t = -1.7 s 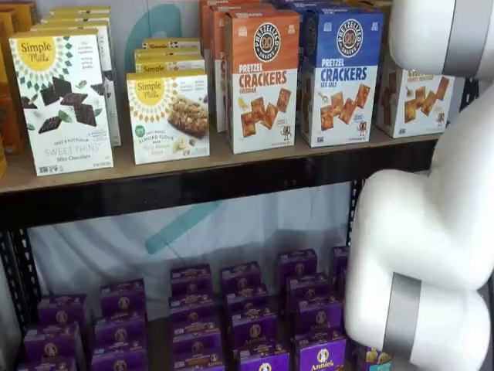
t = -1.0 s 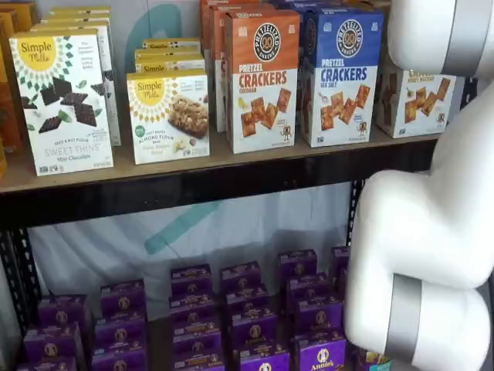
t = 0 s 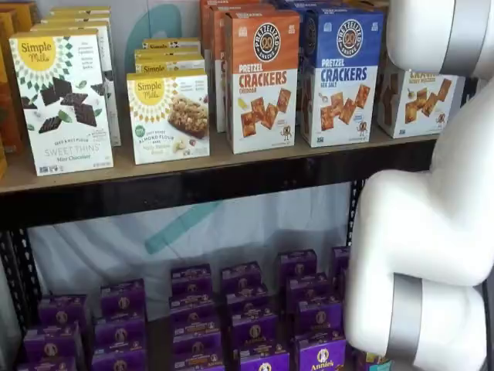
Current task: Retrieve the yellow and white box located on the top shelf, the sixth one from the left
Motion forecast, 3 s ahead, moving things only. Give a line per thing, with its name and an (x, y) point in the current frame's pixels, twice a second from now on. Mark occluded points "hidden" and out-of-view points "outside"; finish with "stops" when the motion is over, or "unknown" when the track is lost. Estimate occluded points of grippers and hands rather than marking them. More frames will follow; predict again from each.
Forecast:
yellow and white pretzel cracker box: (423, 75) (423, 75) (424, 76) (425, 78) (429, 88) (434, 98) (437, 104)

